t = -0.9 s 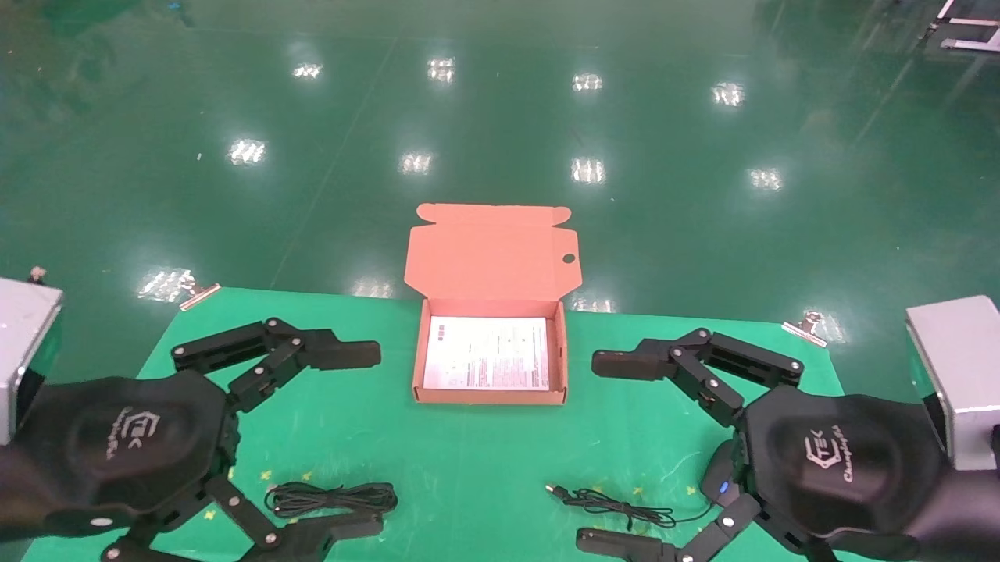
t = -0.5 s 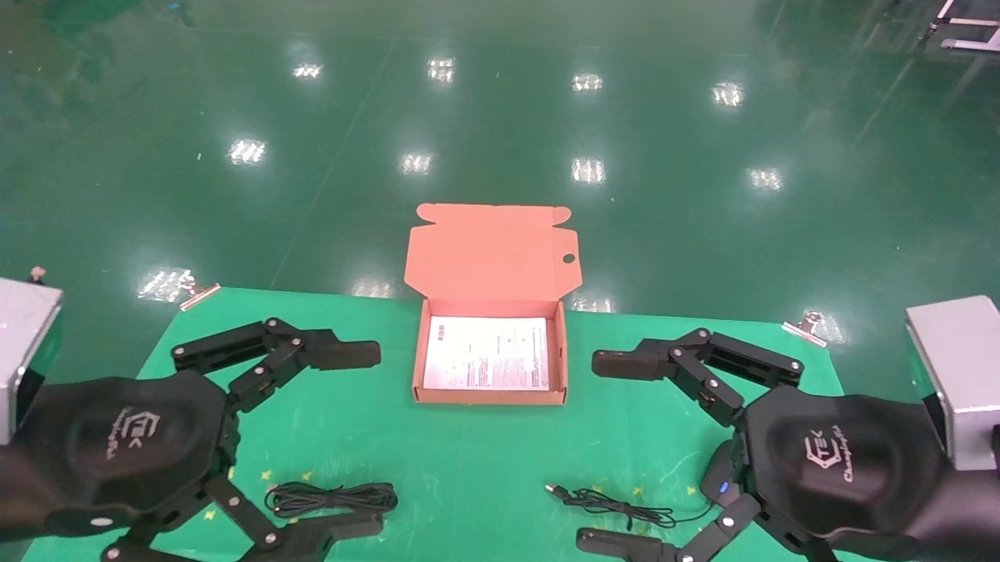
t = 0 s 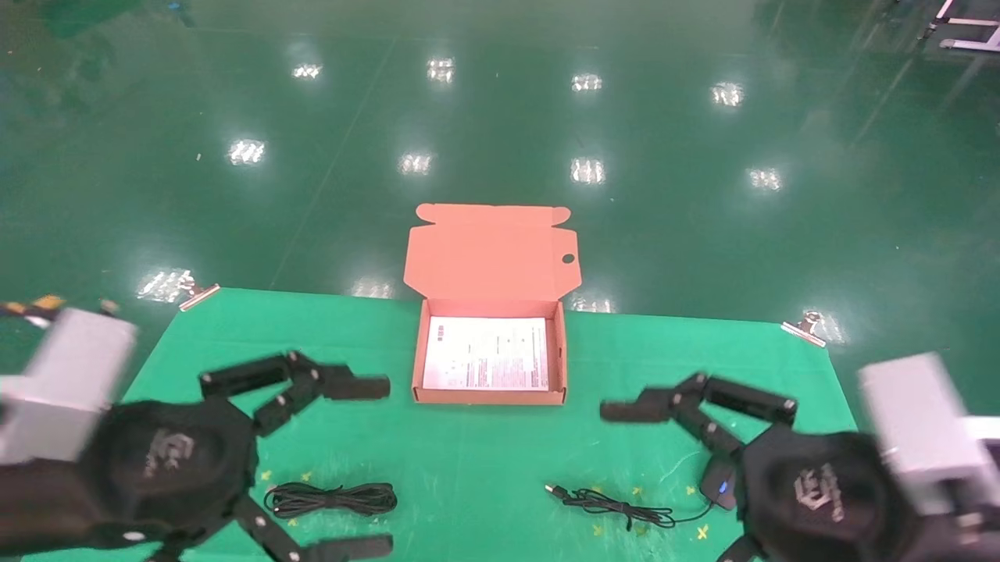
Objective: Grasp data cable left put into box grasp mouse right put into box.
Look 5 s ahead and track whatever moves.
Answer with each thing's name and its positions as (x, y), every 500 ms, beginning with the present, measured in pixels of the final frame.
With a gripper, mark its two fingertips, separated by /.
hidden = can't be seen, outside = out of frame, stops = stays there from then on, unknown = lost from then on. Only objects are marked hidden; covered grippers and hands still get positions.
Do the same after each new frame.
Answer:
black coiled data cable: (330, 498) (330, 498) (330, 498) (330, 498) (330, 498) (330, 498) (330, 498) (330, 498) (333, 494) (332, 490) (323, 379)
black wired mouse: (728, 473) (728, 473) (728, 473) (728, 473) (728, 473) (728, 473) (728, 473) (728, 473) (728, 473) (728, 473) (739, 406)
robot's left gripper: (379, 535)/(382, 407) outside/(389, 494) outside/(346, 496) (324, 550)/(327, 482) (333, 538)/(329, 477) (322, 537)/(318, 478) (315, 537)/(312, 478) (319, 533)/(316, 482) (322, 521)/(320, 495) (322, 507)/(321, 498) (318, 403)/(317, 395)
robot's right gripper: outside/(611, 433) outside/(650, 529) outside/(694, 512) outside/(681, 491) outside/(660, 496) (654, 560)/(646, 493) (648, 555)/(642, 490) (647, 550)/(641, 496) (643, 536)/(641, 510) (645, 519)/(645, 513) (669, 359)/(669, 356)

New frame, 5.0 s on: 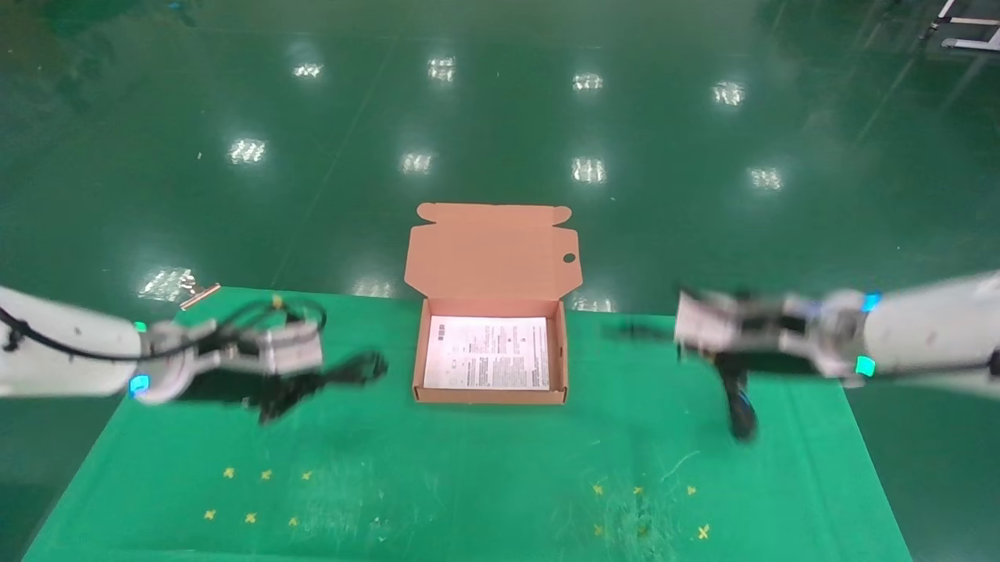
black coiled data cable: (323, 379) (367, 233) (379, 204) (334, 231) (310, 237) (285, 244) (261, 250) (295, 258) (351, 278) (438, 317) (490, 333)
black wired mouse: (739, 406) (566, 220) (506, 184) (536, 245) (515, 283) (493, 320) (472, 357) (483, 360) (488, 364) stops
robot's left gripper: (318, 403)/(317, 395) (348, 265)/(347, 257) (357, 214)/(355, 205) (308, 243)/(307, 235) (240, 264)/(238, 257) (235, 265)/(233, 257) (235, 265)/(233, 257) (249, 267)/(248, 259) (322, 288)/(321, 280) (419, 325)/(418, 318) (467, 338)/(467, 332)
robot's right gripper: (669, 359)/(669, 356) (576, 173)/(576, 170) (500, 107)/(500, 103) (492, 154)/(492, 151) (477, 240)/(478, 237) (466, 294)/(467, 291) (493, 324)/(494, 321) (495, 331)/(496, 328) (520, 315)/(524, 303) (610, 305)/(625, 272) (660, 314)/(685, 259)

